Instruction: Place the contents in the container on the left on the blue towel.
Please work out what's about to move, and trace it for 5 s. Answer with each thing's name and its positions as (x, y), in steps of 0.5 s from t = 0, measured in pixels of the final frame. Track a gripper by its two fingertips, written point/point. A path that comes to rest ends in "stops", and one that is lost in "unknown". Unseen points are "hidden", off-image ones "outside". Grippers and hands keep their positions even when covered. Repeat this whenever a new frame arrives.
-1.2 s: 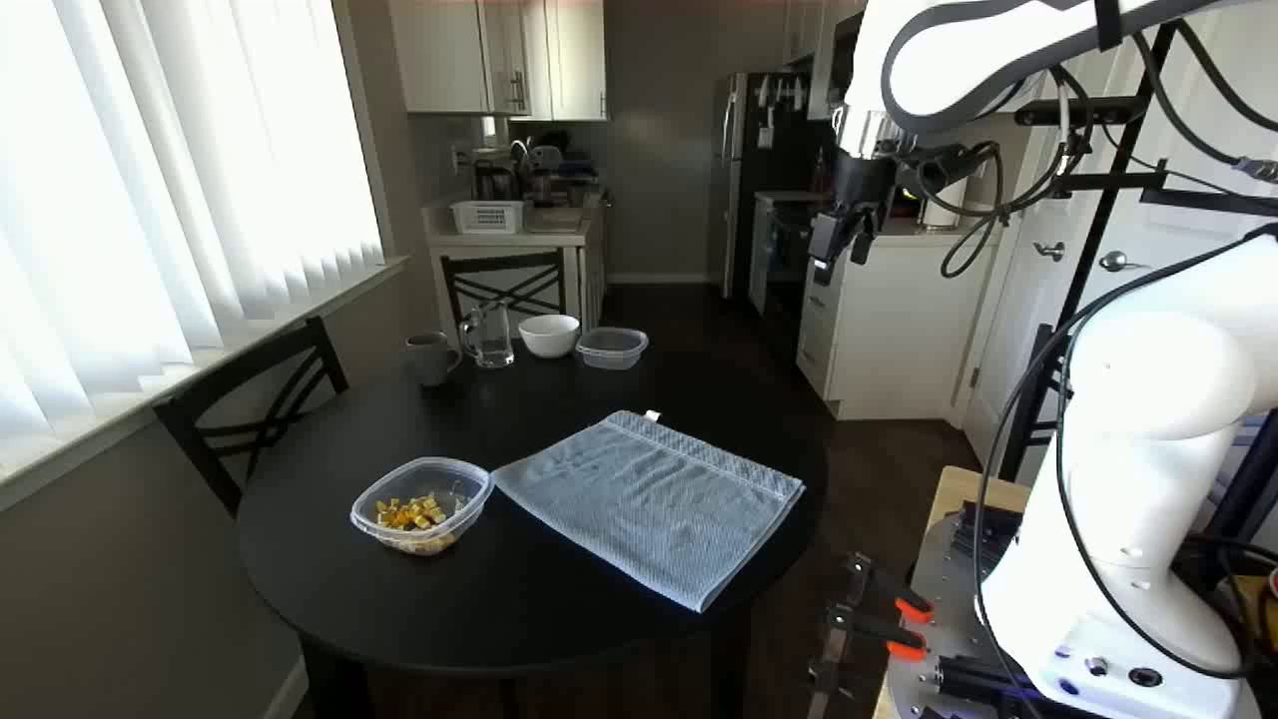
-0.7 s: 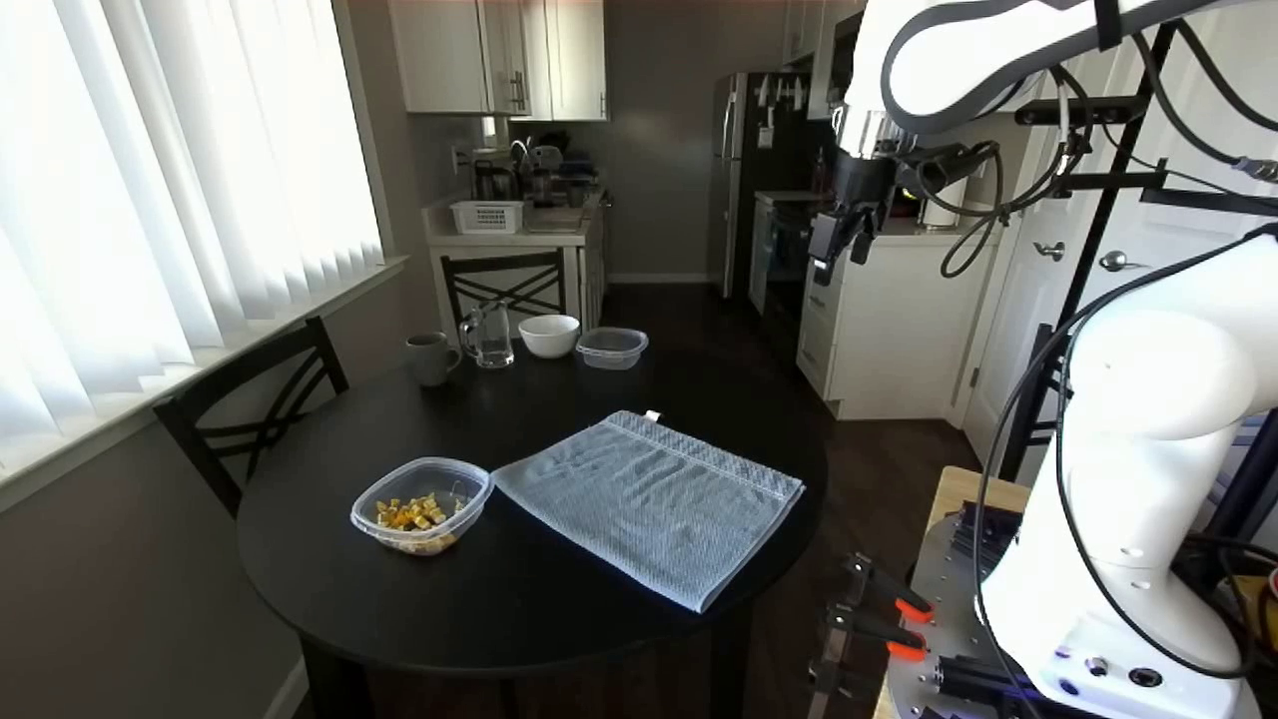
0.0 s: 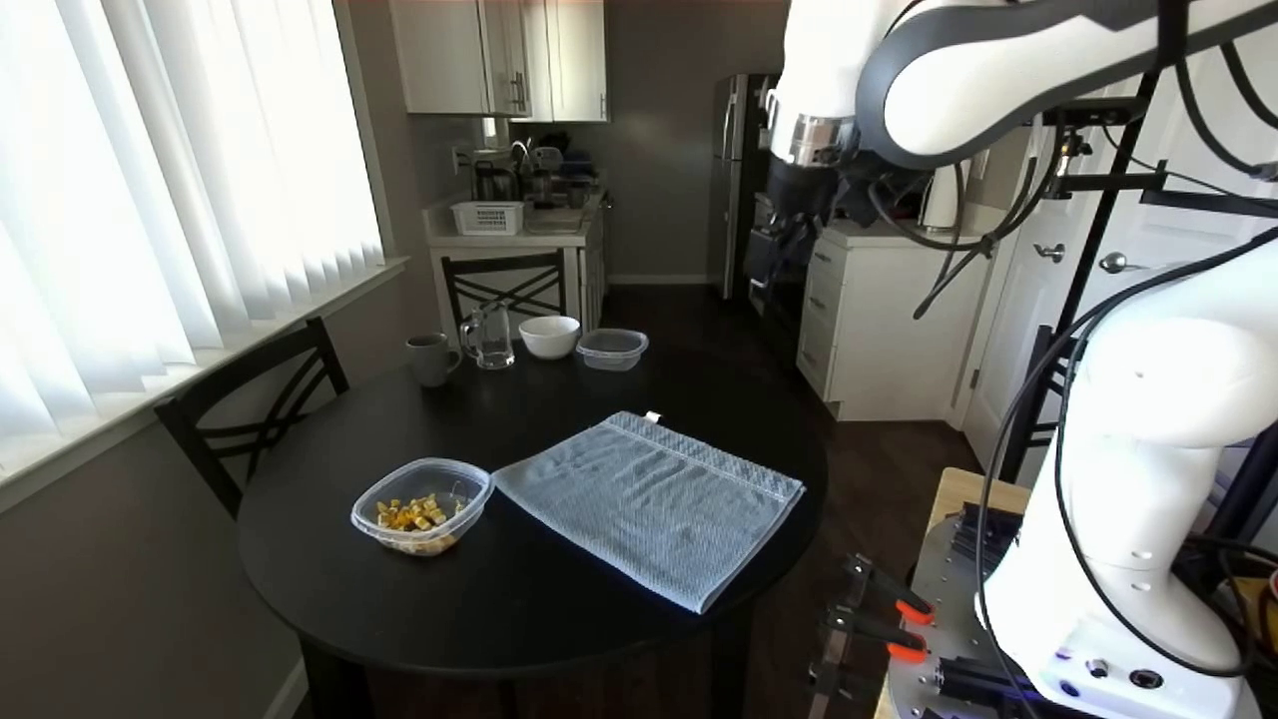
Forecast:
robot gripper: (757, 290)/(797, 268) (620, 314)/(669, 283) (549, 365)/(570, 336) (484, 418)/(472, 392) (469, 434)/(455, 407) (455, 435)/(445, 407) (444, 438)/(439, 409) (453, 472)/(442, 443) (455, 494)/(440, 470) (453, 493)/(445, 478) (459, 481)/(454, 473)

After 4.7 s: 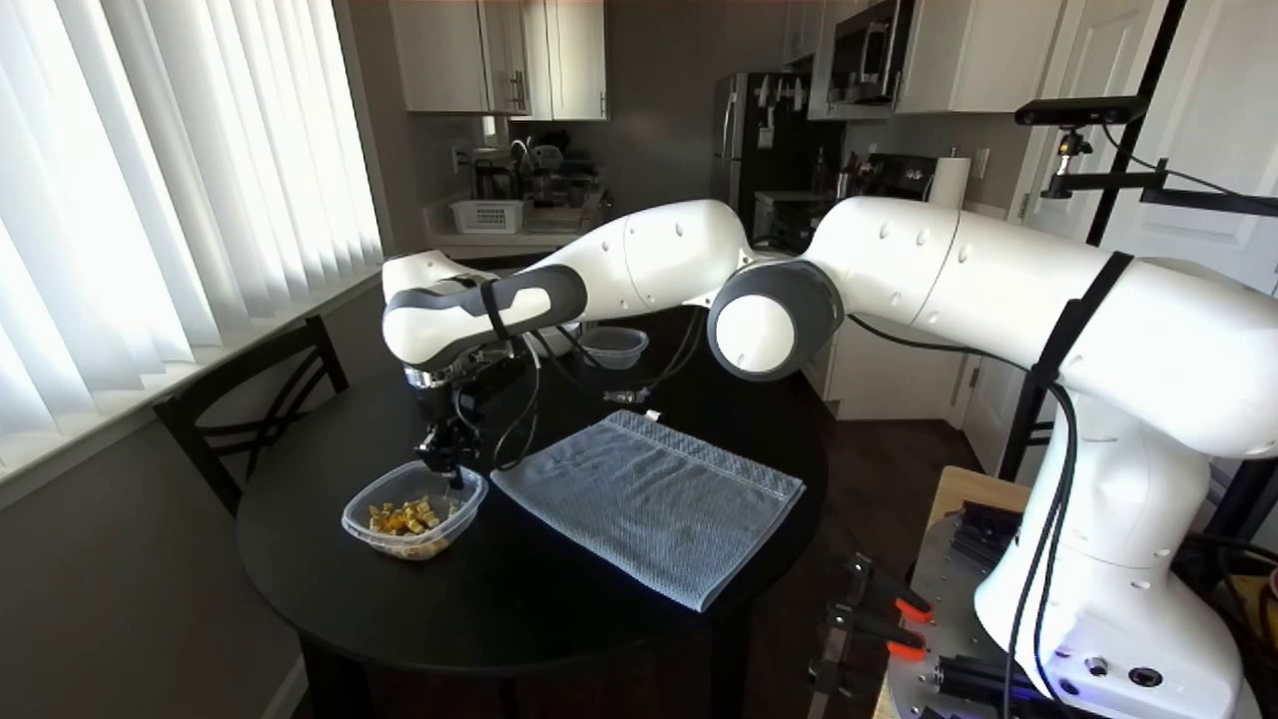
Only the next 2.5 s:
clear plastic container: (413, 509) (418, 508) (431, 481) (506, 436) (580, 391) (639, 355)
gold wrapped candies: (407, 525) (418, 526) (429, 499) (498, 467) (566, 435) (621, 409)
robot gripper: (455, 489)/(449, 481) (462, 473)/(459, 465) (481, 445)/(477, 437) (530, 408)/(526, 400) (578, 370)/(574, 362) (617, 340)/(613, 332)

